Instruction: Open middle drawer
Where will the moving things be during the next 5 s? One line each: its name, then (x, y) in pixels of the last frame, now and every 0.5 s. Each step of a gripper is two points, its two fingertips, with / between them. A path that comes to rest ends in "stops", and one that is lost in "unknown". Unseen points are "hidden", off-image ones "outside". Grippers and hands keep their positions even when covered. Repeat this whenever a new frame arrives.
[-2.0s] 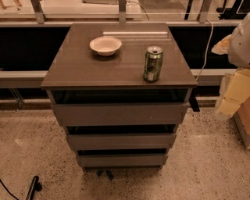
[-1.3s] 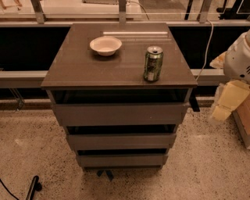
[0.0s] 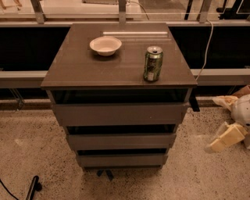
robot gripper: (213, 99)/(206, 150) (179, 114)/(172, 161) (157, 127)/(147, 174) (153, 124)/(143, 171) (147, 126)/(139, 173) (141, 131)/(138, 176) (137, 133)/(136, 177) (133, 133)/(132, 175) (132, 132)/(130, 171) (130, 130)/(127, 165) (127, 129)/(123, 159)

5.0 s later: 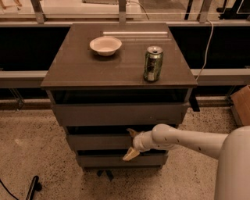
gray drawer: (121, 137) (121, 137) (121, 137) (121, 138) (121, 139) (121, 143) (121, 148) (121, 150) stops
robot gripper: (127, 129)/(123, 159) (128, 128)/(124, 157) (127, 129)/(123, 154) (126, 132)/(124, 150) (125, 136)/(125, 148) (127, 142)/(128, 154) (131, 151)/(132, 159) (136, 155)/(138, 168) (139, 149)/(143, 177) (139, 143)/(145, 183) (136, 145)/(143, 185)

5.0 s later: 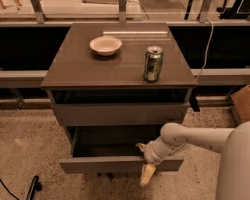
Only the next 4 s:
gray drawer: (121, 150) (121, 150) (121, 150) (121, 151) (121, 153) (121, 156) stops
robot gripper: (136, 145)/(143, 185) (134, 154)/(140, 186) (135, 156)/(141, 187) (135, 157)/(144, 189) (134, 161)/(144, 193) (132, 166)/(143, 197) (132, 169)/(145, 198) (132, 167)/(150, 198) (134, 162)/(151, 198)

